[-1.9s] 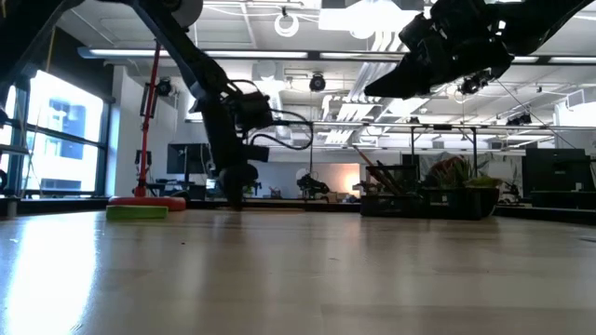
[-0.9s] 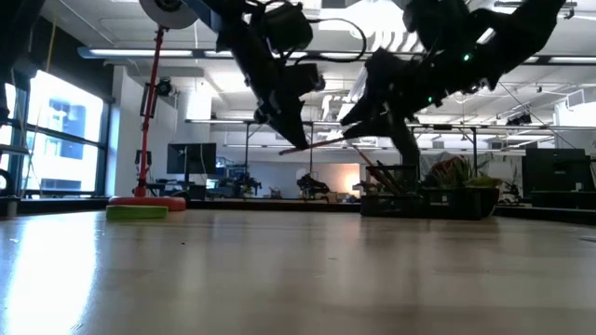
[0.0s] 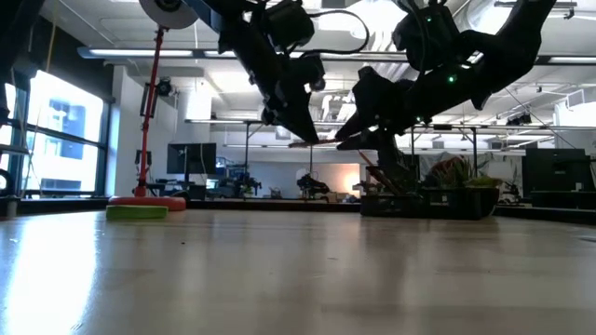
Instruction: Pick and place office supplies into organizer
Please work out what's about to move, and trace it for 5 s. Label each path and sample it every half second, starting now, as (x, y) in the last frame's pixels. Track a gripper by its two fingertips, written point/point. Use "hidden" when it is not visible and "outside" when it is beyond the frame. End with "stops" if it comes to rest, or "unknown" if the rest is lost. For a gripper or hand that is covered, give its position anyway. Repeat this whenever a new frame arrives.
orange pencil: (325, 141) (331, 140) (331, 142) (349, 113) (375, 92) (404, 92) (402, 97) (378, 99) (374, 96) (372, 98) (370, 99)
robot's left gripper: (313, 138)/(313, 138) (319, 134)/(319, 134) (317, 135)/(317, 135) (308, 100)/(308, 100) (311, 93)/(311, 93) (318, 88)/(318, 88) (340, 78)/(340, 77) (332, 79)/(333, 78) (332, 67)/(340, 56) (330, 66)/(341, 53) (340, 53)/(341, 51)
robot's right gripper: (337, 146)/(335, 138) (336, 149)/(335, 142) (335, 150)/(335, 150) (339, 145)/(339, 145) (353, 100)/(353, 100) (390, 84)/(390, 85) (392, 97)/(392, 97) (361, 103)/(361, 104) (351, 94)/(351, 94) (347, 88)/(347, 89) (347, 97)/(347, 97)

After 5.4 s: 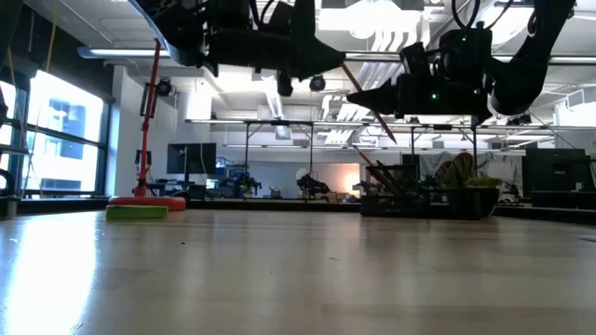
orange pencil: (368, 100) (365, 113) (361, 126) (359, 135) (360, 136) (359, 136) (346, 141) (361, 145) (376, 149) (383, 158) (381, 172)
robot's left gripper: (341, 56)/(342, 54) (341, 63)/(341, 62) (342, 80)/(342, 79) (340, 89)/(340, 89) (340, 87)/(340, 87) (342, 85)/(342, 85) (341, 86)/(341, 86) (324, 88)/(333, 83) (323, 87)/(332, 81) (324, 88)/(332, 82) (317, 89)/(324, 85)
robot's right gripper: (347, 98)/(347, 98) (347, 109)/(347, 109) (347, 115)/(347, 115) (347, 117)/(347, 117) (347, 118)/(347, 117) (347, 119)/(347, 119) (338, 123)/(338, 123) (349, 107)/(350, 107) (372, 126)/(373, 126) (376, 138)/(380, 138) (368, 125)/(371, 126)

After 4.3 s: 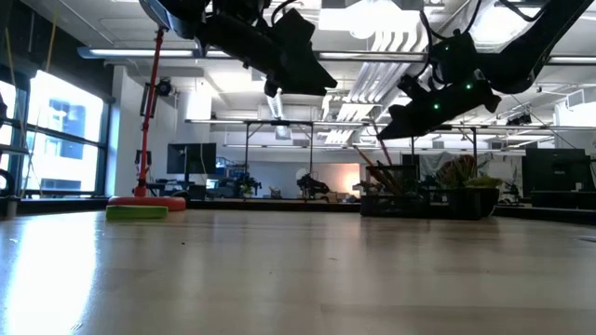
orange pencil: (385, 152) (382, 166) (380, 175) stops
green-handled scissors: (590, 239) (590, 239) (590, 239) (590, 239) (590, 239) (589, 239) (588, 239) (587, 238) hidden (505, 58) (438, 61)
robot's left gripper: (324, 87)/(332, 82) (323, 90)/(330, 85) (314, 88)/(319, 81) (312, 90)/(312, 86) (309, 93)/(310, 86) (313, 77)/(309, 68) (322, 61)/(326, 45) (320, 62)/(327, 43) stops
robot's right gripper: (377, 137)/(379, 137) (371, 134)/(376, 135) (371, 119)/(371, 119) (453, 116)/(436, 117) (588, 178)/(546, 175) outside outside outside outside (512, 89)/(510, 89) (402, 24)/(402, 24)

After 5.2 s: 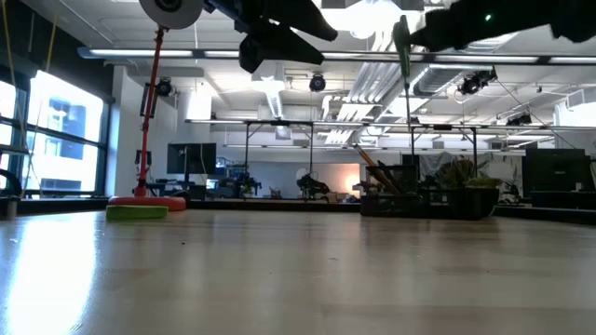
green-handled scissors: (404, 63) (392, 104) (386, 142) (381, 166) stops
green sticky note pad: (137, 212) (137, 212) (137, 212) (137, 212) (137, 212) (137, 212) (139, 212) (141, 212) (144, 212) (147, 212) (157, 214)
robot's left gripper: (322, 61)/(331, 44) (327, 76)/(337, 61) (315, 88)/(323, 78) (270, 114)/(276, 109) (262, 119)/(269, 111) (213, 142)/(219, 142) (165, 164)/(168, 172) (123, 181)/(118, 195) (130, 193)/(121, 205) (172, 186)/(166, 197) (154, 189)/(164, 197)
robot's right gripper: (406, 37)/(407, 37) (395, 82)/(396, 81) (388, 124)/(390, 123) (388, 125)/(395, 123) (368, 93)/(367, 98) (365, 90)/(363, 93) (365, 94)/(363, 97) (365, 99)/(364, 102) (368, 102)/(366, 106) stops

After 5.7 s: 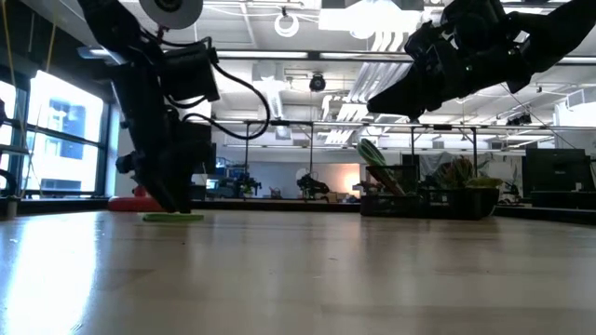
green sticky note pad: (172, 217) (210, 217) (210, 217) (246, 220) (260, 220) (264, 221) (277, 221) stops
robot's left gripper: (174, 212)/(186, 215) (263, 167)/(270, 157) (193, 181)/(202, 186) (228, 208)/(234, 211) (212, 198)/(217, 205) (232, 213)/(240, 217) (247, 220)/(257, 219) (251, 220)/(263, 216) (252, 220)/(263, 216) (252, 220)/(262, 216) (258, 216)/(270, 211)
robot's right gripper: (369, 104)/(367, 109) (373, 108)/(370, 113) (369, 114)/(365, 117) (362, 153)/(357, 148) (345, 173)/(337, 164) (312, 216)/(304, 203) (308, 218)/(299, 204) (315, 226)/(303, 212) (307, 220)/(297, 206) (307, 209)/(299, 194) (304, 199)/(294, 185)

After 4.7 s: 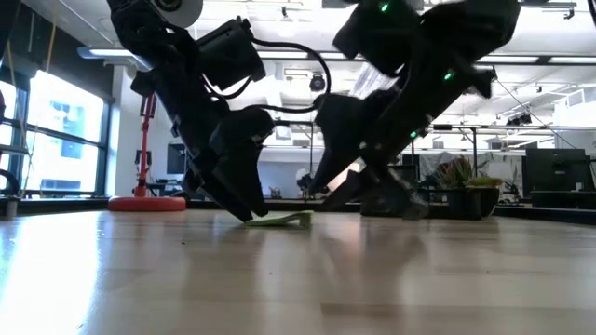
robot's left gripper: (252, 220)/(264, 215) (261, 212)/(273, 208) (271, 209)/(283, 200) (270, 209)/(281, 202) (270, 210)/(280, 202) (260, 217)/(269, 209) (275, 174)/(284, 169) (237, 189)/(249, 195) (250, 209)/(262, 213) (257, 215)/(269, 217) (257, 216)/(269, 219)
robot's right gripper: (319, 207)/(311, 192) (305, 206)/(298, 192) (305, 215)/(299, 203) (302, 225)/(298, 211) (307, 221)/(306, 217) (312, 217)/(312, 217) (343, 213)/(342, 211) (316, 200)/(310, 188) (314, 225)/(307, 213) (310, 220)/(303, 207) (308, 212)/(305, 207)

